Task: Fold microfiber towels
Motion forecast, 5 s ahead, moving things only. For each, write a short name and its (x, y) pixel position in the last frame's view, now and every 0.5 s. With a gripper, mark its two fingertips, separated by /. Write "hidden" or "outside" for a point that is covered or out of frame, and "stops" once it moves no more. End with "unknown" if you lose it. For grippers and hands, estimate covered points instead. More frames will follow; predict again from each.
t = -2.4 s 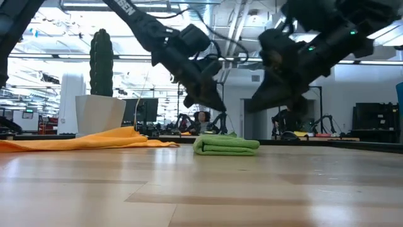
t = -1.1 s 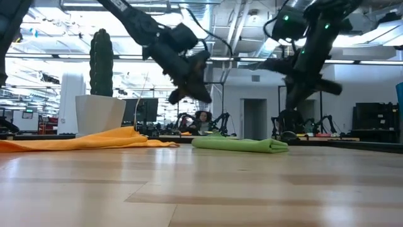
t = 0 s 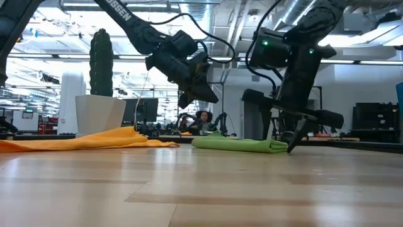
green microfiber towel: (239, 144) (241, 140) (243, 135) (255, 116) (340, 114) hidden hidden hidden hidden hidden hidden
robot's left gripper: (217, 100)/(217, 100) (216, 102)/(216, 102) (212, 100)/(212, 100) (199, 109)/(199, 109) (191, 113)/(191, 113) (191, 114)/(191, 114) (190, 117)/(190, 117) stops
robot's right gripper: (264, 149)/(290, 157) (276, 155)/(283, 157) (271, 131)/(272, 132) (274, 84)/(275, 84) outside outside outside outside outside outside outside

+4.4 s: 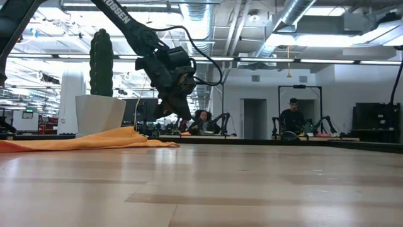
orange microfiber towel: (91, 141) (91, 141) (91, 141) (91, 141) (91, 141) (91, 141) (91, 141) (91, 141) (91, 141) (92, 139) (97, 127)
robot's left gripper: (190, 118)/(190, 118) (190, 118)/(190, 118) (189, 107)/(189, 107) (183, 80)/(183, 80) (175, 78)/(175, 78) (150, 40)/(150, 40) (121, 34)/(124, 29) (133, 99)/(141, 94) (136, 134)/(143, 132) (137, 138)/(138, 137) (119, 85)/(119, 85)
robot's right gripper: outside outside outside outside outside (322, 62)/(323, 66) (215, 96)/(219, 99) (181, 118)/(190, 122) (181, 121)/(190, 124) (186, 123)/(194, 126) (175, 118)/(183, 121)

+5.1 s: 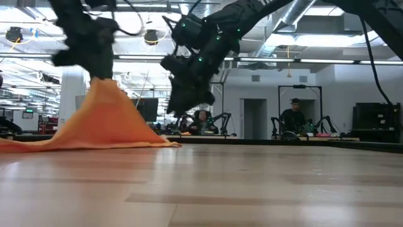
orange microfiber towel: (98, 124) (94, 117) (100, 114) (111, 106) (116, 101) (108, 105) (110, 106) (114, 106) (114, 102) stops
robot's left gripper: (103, 80)/(103, 80) (82, 71)/(82, 71) (87, 66)/(87, 66) (109, 43)/(109, 43) (125, 1)/(125, 1) (108, 43)/(108, 43) (114, 38)/(114, 38) (120, 30)/(120, 30) (122, 25)/(122, 25) stops
robot's right gripper: (168, 114)/(175, 117) (139, 123)/(145, 126) (129, 145)/(133, 145) (214, 145)/(214, 145) (168, 96)/(168, 97) (146, 72)/(147, 76) (99, 79)/(106, 86) (105, 90)/(112, 94) (130, 120)/(137, 122) (134, 107)/(141, 110) (123, 101)/(131, 104)

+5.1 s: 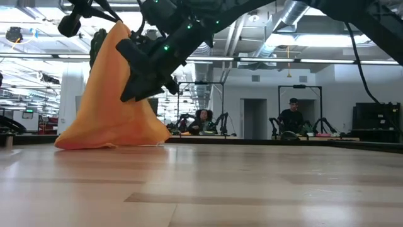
orange microfiber towel: (113, 100) (113, 98) (114, 97) (113, 97) (114, 96) (114, 95) (120, 93) (149, 85) (177, 78) (197, 83) (201, 106)
robot's left gripper: (123, 23)/(123, 23) (125, 20)/(125, 20) (125, 20)/(125, 20) (125, 21)/(125, 21) (125, 21)/(125, 21) (125, 21)/(125, 21) (130, 10)/(130, 10) outside (155, 11)/(155, 11) (171, 15)/(171, 15) (149, 76)/(149, 76)
robot's right gripper: (123, 100)/(130, 102) (127, 114)/(127, 114) (142, 109)/(148, 111) (136, 104)/(147, 109) (127, 100)/(138, 105) (124, 94)/(135, 99) (128, 107)/(128, 107) (168, 74)/(168, 74) (231, 33)/(231, 33) (245, 35)/(245, 35) (255, 59)/(255, 59)

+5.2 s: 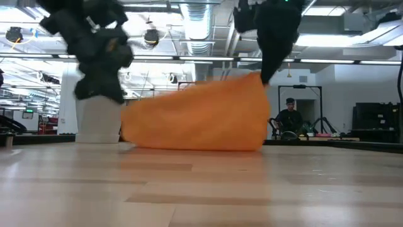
orange microfiber towel: (200, 118) (207, 127) (210, 131) (210, 131) (205, 129) (200, 104) (191, 103) (192, 106) (175, 137) stops
robot's left gripper: (125, 102)/(126, 100) (143, 90)/(148, 78) (159, 127)/(162, 120) (159, 136)/(160, 132) (163, 122)/(163, 122) (142, 53)/(142, 53) (114, 56)/(114, 56) (105, 68)/(105, 68) stops
robot's right gripper: (263, 83)/(263, 83) (262, 96)/(262, 96) (256, 97)/(256, 97) (256, 97)/(256, 97) (258, 96)/(258, 97) (266, 74)/(266, 74) (274, 66)/(274, 66) (288, 74)/(287, 74) (282, 68)/(278, 77) (255, 105)/(257, 113) (263, 129)/(265, 133)

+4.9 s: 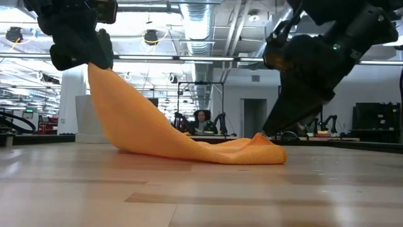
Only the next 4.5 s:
orange microfiber towel: (175, 137) (175, 137) (175, 137) (176, 137) (180, 125) (185, 124) (186, 131) (188, 133) (190, 136) (188, 138)
robot's left gripper: (106, 68)/(106, 68) (108, 70)/(108, 70) (109, 72)/(109, 72) (109, 72)/(109, 72) (98, 68)/(98, 68) (121, 90)/(121, 90) (130, 98)/(130, 98) (139, 116)/(139, 116) stops
robot's right gripper: (265, 130)/(267, 134) (263, 146)/(266, 149) (254, 144)/(256, 147) (262, 151)/(262, 151) (270, 92)/(270, 92) (262, 105)/(263, 105) (249, 122)/(249, 122) (251, 119)/(251, 119) (250, 120)/(251, 120) (246, 131)/(247, 131)

